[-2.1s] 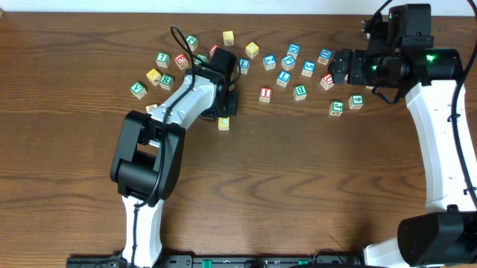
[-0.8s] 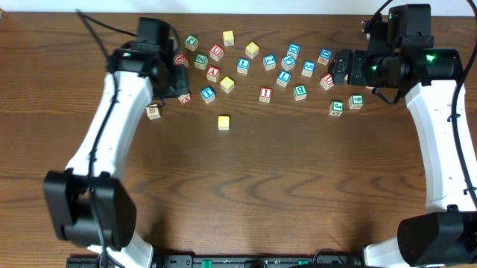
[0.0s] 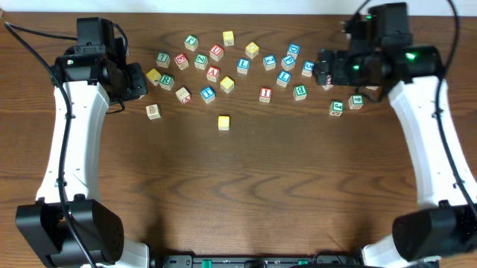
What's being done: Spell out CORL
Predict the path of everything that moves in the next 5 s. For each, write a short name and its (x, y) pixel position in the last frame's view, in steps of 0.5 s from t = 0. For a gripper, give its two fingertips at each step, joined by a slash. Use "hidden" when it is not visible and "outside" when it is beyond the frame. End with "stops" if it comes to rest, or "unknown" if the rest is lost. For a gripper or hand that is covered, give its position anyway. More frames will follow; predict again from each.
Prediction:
robot's right gripper: (309, 68)/(344, 70) (276, 17)/(308, 19) (242, 36)/(268, 40) (243, 35)/(267, 39) (241, 37)/(264, 43) (242, 37)/(264, 44) (243, 36)/(264, 44) (244, 41)/(261, 48) (246, 45)/(258, 50) (248, 48)/(258, 51) (248, 50)/(259, 52)

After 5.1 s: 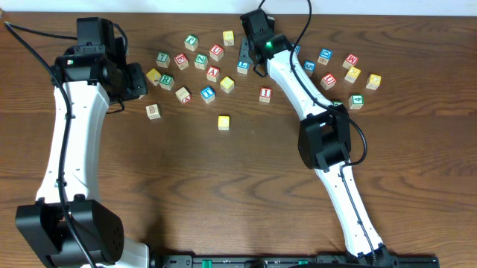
yellow O block: hidden hidden hidden hidden hidden hidden hidden (275, 74) (262, 93) (249, 111) (239, 125)
robot's right gripper: (249, 52)/(259, 54) (245, 50)/(262, 52) (243, 43)/(260, 46) (245, 42)/(258, 45) (248, 48)/(260, 51) (252, 48)/(259, 49) (259, 35)/(266, 35) (269, 74)/(277, 73) (240, 116)/(246, 115) (239, 119)/(245, 118) (235, 126)/(248, 124)

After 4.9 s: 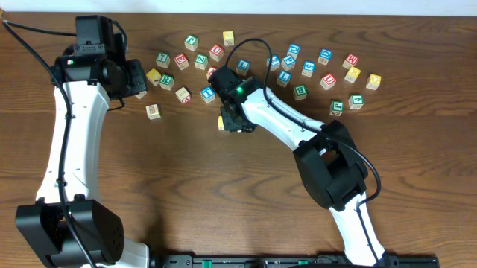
robot's right gripper: (236, 124)/(247, 123) (236, 125)/(247, 124) (241, 116)/(252, 115) (246, 120)/(246, 120) (246, 122)/(246, 122) (246, 131)/(246, 131) (246, 129)/(246, 129) (262, 109)/(262, 109) (263, 123)/(263, 123) (262, 129)/(262, 129) (256, 125)/(256, 125)

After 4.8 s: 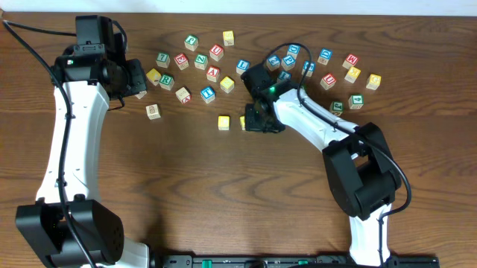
yellow O block: (246, 123) (245, 123) (244, 123) (242, 123) (241, 122) (240, 122) (239, 122) (237, 122) (234, 122) stops
robot's right gripper: (258, 126)/(258, 126) (255, 125)/(255, 125) (250, 126)/(250, 126) (248, 123)/(248, 123) (246, 115)/(246, 115) (247, 119)/(247, 119) (246, 120)/(246, 120) (244, 121)/(244, 121) (240, 121)/(240, 121) (247, 117)/(256, 117) (266, 78)/(295, 80)

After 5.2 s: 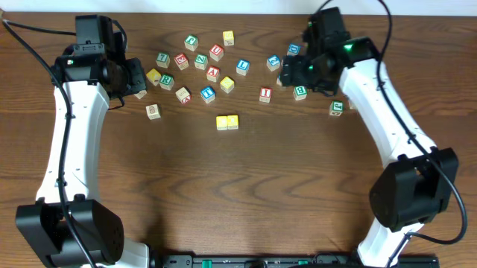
robot's left gripper: (132, 81)/(133, 81) (132, 81)/(133, 81) (136, 75)/(137, 75) (147, 61)/(149, 61) (155, 65)/(157, 65) (150, 57)/(152, 57) (146, 60)/(156, 59) (147, 63)/(157, 62) (146, 59)/(157, 58) (146, 58)/(157, 57) (147, 62)/(157, 61)
robot's right gripper: (282, 77)/(312, 81) (300, 76)/(329, 82) (300, 76)/(330, 82) (299, 76)/(330, 82) (298, 76)/(331, 82) (297, 76)/(332, 82) (297, 76)/(332, 82) (300, 74)/(333, 80) (302, 72)/(335, 78) (286, 49)/(314, 56) (277, 58)/(303, 66)

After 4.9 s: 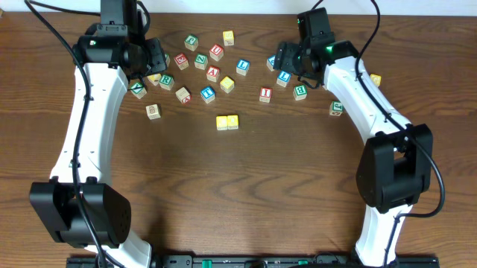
robot's left gripper: (147, 62)/(157, 61) (147, 62)/(157, 61) (147, 64)/(157, 62) (157, 58)/(170, 58) (163, 72)/(178, 74) (162, 73)/(178, 76) (161, 75)/(176, 77) (162, 78)/(176, 80) (164, 80)/(174, 81) (164, 80)/(174, 81) (165, 63)/(175, 64)
robot's right gripper: (276, 58)/(302, 66) (278, 58)/(303, 67) (278, 60)/(302, 70) (278, 64)/(304, 75) (278, 69)/(306, 78) (286, 58)/(318, 66) (289, 63)/(322, 70) stops

